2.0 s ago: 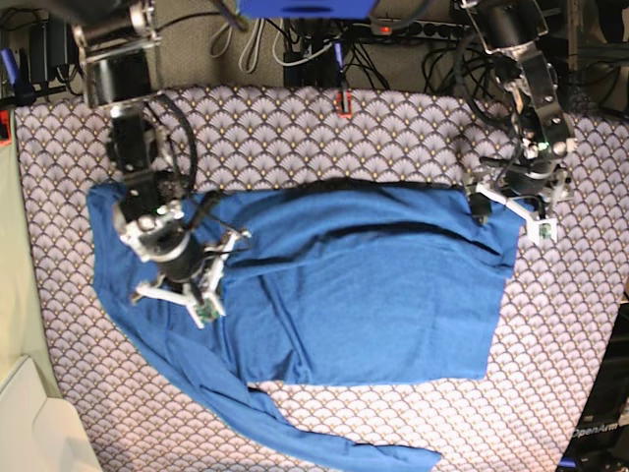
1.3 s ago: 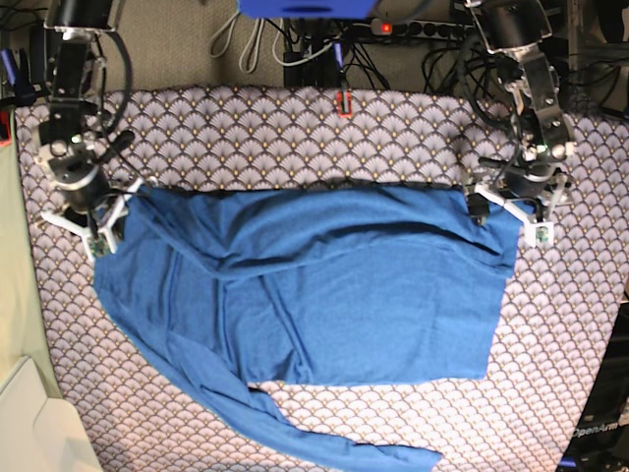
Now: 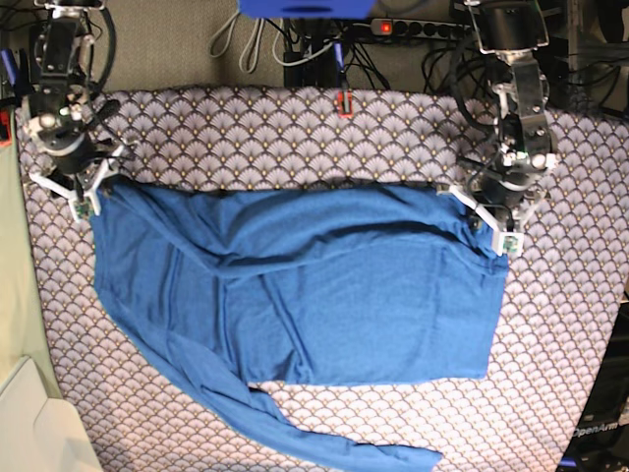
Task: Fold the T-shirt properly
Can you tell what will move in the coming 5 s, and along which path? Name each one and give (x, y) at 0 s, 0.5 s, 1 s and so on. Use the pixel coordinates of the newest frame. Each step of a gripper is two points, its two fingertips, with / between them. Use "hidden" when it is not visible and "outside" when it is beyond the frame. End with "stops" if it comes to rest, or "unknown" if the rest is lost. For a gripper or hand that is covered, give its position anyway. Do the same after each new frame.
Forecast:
blue long-sleeved T-shirt: (298, 297) (298, 297) (298, 296) (298, 296) (299, 286) (298, 268) (299, 245) (300, 233) (300, 232) (301, 231) (304, 229)
robot's left gripper: (477, 221)/(469, 221) (482, 213)/(474, 213) (483, 213)/(475, 212) (484, 214)/(476, 213) (498, 202)/(491, 201) (509, 186)/(501, 185) (518, 164)/(510, 162) (525, 149)/(517, 148) (529, 149)/(512, 146) (539, 144)/(506, 137) (569, 135)/(536, 129)
robot's right gripper: (112, 193)/(92, 200) (115, 186)/(95, 195) (118, 185)/(98, 192) (120, 190)/(113, 194) (111, 183)/(110, 184) (90, 151)/(89, 152) (94, 121)/(92, 122) (86, 115)/(84, 116) (89, 111)/(85, 113) (97, 101)/(73, 115) (99, 106)/(75, 119)

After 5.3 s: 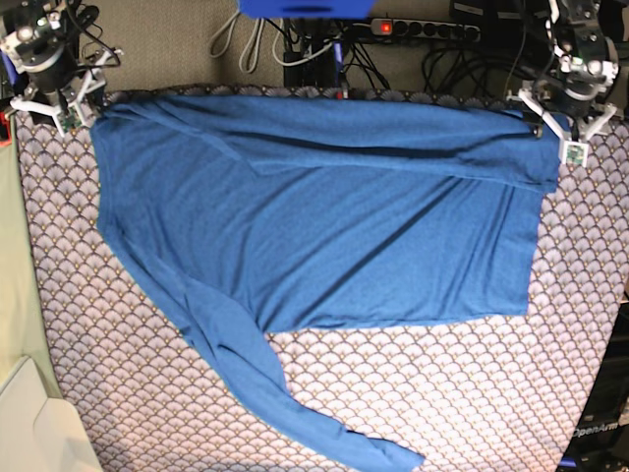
robot's left gripper: (567, 139)/(534, 134) (565, 171)/(529, 166) (564, 254)/(529, 254) (538, 324)/(507, 325) (519, 322)/(489, 323) (521, 322)/(492, 323) (522, 322)/(492, 323) (526, 325)/(496, 327) (522, 303)/(494, 306) (509, 305)/(507, 305) (517, 324)/(515, 324)
robot's right gripper: (99, 112)/(75, 125) (96, 122)/(71, 135) (101, 251)/(75, 264) (146, 310)/(124, 319) (164, 310)/(143, 316) (183, 313)/(162, 319) (177, 300)/(156, 305) (169, 302)/(167, 303) (169, 303)/(168, 303) (169, 303)/(167, 303) (158, 302)/(156, 303)

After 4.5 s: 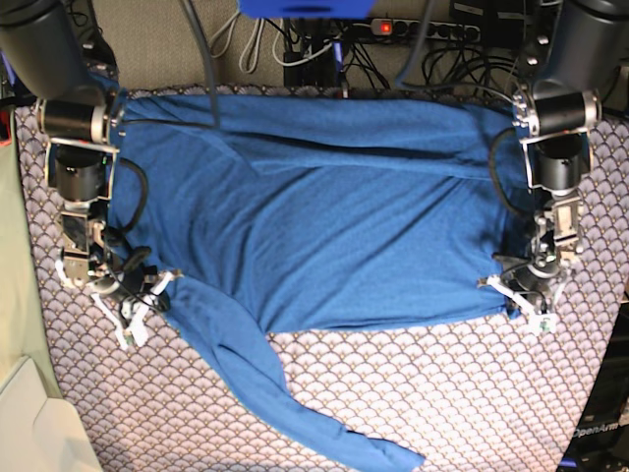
blue long-sleeved T-shirt: (307, 228) (309, 230) (309, 213) (308, 195) (307, 183) stops
robot's left gripper: (509, 305)/(507, 305) (517, 324)/(515, 324) (533, 291)/(531, 291) (539, 255)/(537, 255) (554, 225)/(552, 224) (549, 199)/(547, 199) (548, 190)/(541, 190) (570, 193)/(526, 191) stops
robot's right gripper: (169, 303)/(167, 303) (158, 302)/(156, 303) (142, 267)/(140, 268) (147, 217)/(145, 219) (132, 191)/(130, 192) (128, 166)/(126, 167) (128, 167)/(126, 168) (111, 219)/(109, 220) (170, 291)/(159, 298) (239, 334)/(220, 340) (242, 342)/(223, 346)

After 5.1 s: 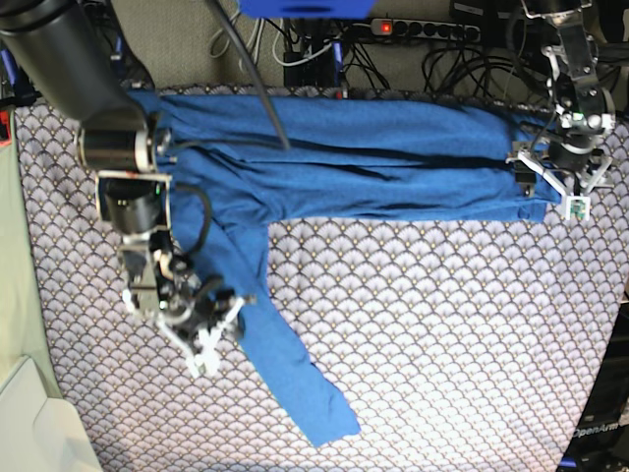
robot's right gripper: (242, 328)/(224, 333) (233, 323)/(214, 326) (242, 323)/(223, 326) (243, 318)/(242, 319) (262, 316)/(260, 317) (311, 272)/(310, 273) (297, 306)/(273, 321) (282, 310)/(258, 319) (279, 292)/(256, 301) (271, 294)/(269, 295) (302, 304)/(300, 305)

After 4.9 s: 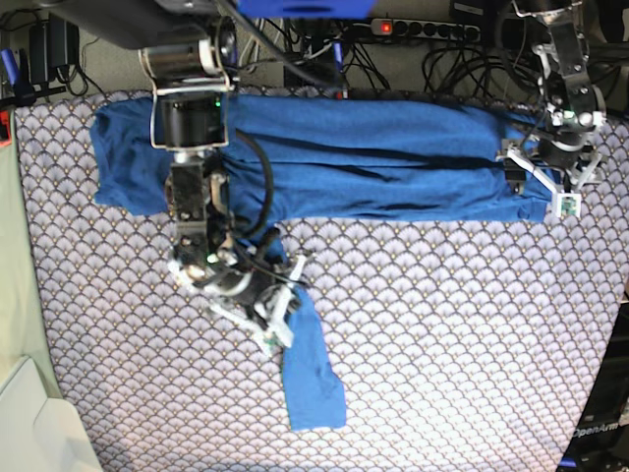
blue long-sleeved T-shirt: (313, 178) (317, 173) (320, 172) (322, 170) stops
robot's left gripper: (559, 193)/(515, 192) (558, 194)/(514, 192) (558, 194)/(514, 193) (558, 194)/(514, 193) (558, 194)/(514, 193) (558, 195)/(514, 193) (560, 197)/(516, 195) (576, 237)/(527, 233) (375, 321)/(327, 299) (332, 323)/(290, 306) (297, 327)/(255, 307)
robot's right gripper: (297, 300)/(295, 301) (320, 266)/(318, 268) (338, 235)/(335, 237) (361, 195)/(359, 198) (385, 166)/(384, 168) (389, 154)/(379, 169) (362, 225)/(340, 250) (348, 228)/(325, 252) (185, 251)/(158, 266) (124, 229)/(97, 240) (122, 229)/(94, 240)

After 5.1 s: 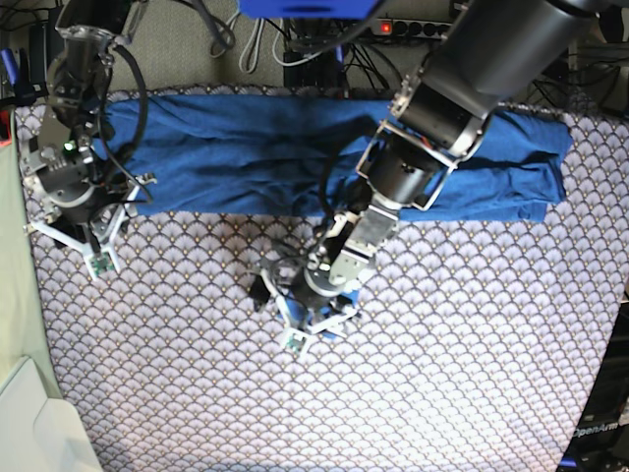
robot's left gripper: (300, 328)/(257, 308) (294, 312)/(254, 288) (284, 306)/(260, 290) (295, 309)/(295, 308) (294, 313)/(294, 313) (281, 332)/(281, 332) (302, 340)/(256, 323) (311, 321)/(264, 305) (316, 313)/(271, 294) (309, 310)/(283, 299) (297, 305)/(296, 304)
robot's right gripper: (122, 229)/(95, 240) (123, 230)/(95, 241) (123, 230)/(95, 241) (123, 230)/(96, 241) (123, 231)/(96, 242) (124, 233)/(97, 244) (137, 236)/(110, 248) stops

